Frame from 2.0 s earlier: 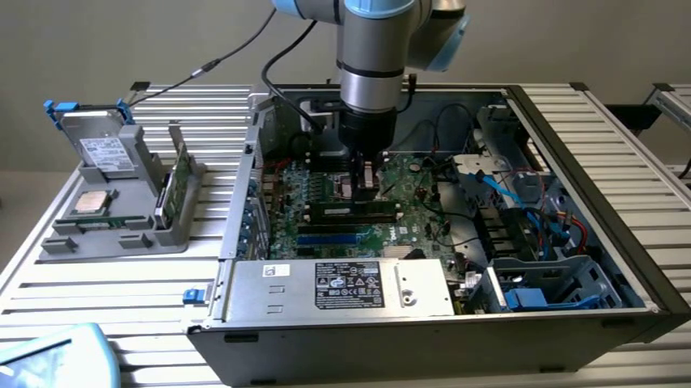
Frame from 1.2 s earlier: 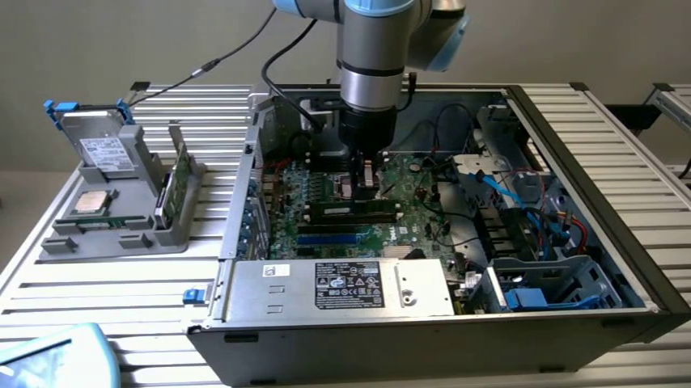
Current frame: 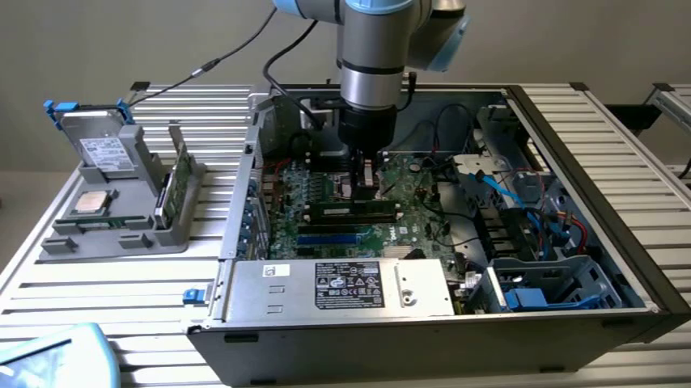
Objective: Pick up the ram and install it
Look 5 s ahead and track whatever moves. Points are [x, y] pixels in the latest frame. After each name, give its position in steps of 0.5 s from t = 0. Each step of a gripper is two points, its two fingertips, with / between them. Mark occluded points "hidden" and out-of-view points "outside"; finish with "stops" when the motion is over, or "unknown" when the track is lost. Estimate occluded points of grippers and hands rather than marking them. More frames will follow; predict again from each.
gripper: [356, 209]/[356, 211] [356, 209]/[356, 211] [356, 210]/[356, 212] [356, 210]/[356, 212] [356, 210]/[356, 212] [355, 209]/[356, 213] [355, 206]/[357, 216] [354, 200]/[357, 217] [353, 195]/[357, 212] [354, 196]/[357, 211] [354, 202]/[355, 207]

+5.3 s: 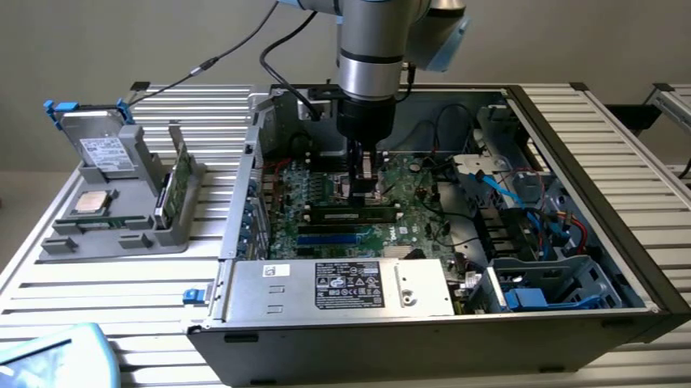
gripper: [355, 204]/[355, 204] [355, 204]/[355, 204] [355, 204]/[355, 204] [355, 204]/[355, 204] [363, 204]/[363, 204] [376, 204]/[376, 204] [377, 205]/[377, 205] [376, 208]/[376, 208] [376, 209]/[376, 209] [377, 203]/[377, 203] [371, 203]/[371, 203]

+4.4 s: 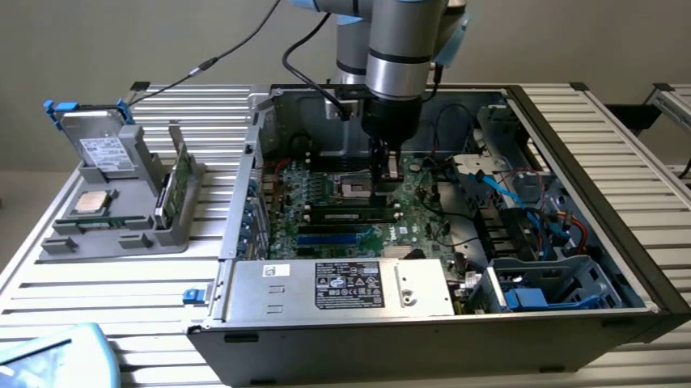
gripper: [377, 204]/[377, 204] [373, 203]/[373, 203] [363, 204]/[363, 204] [354, 204]/[354, 204] stops

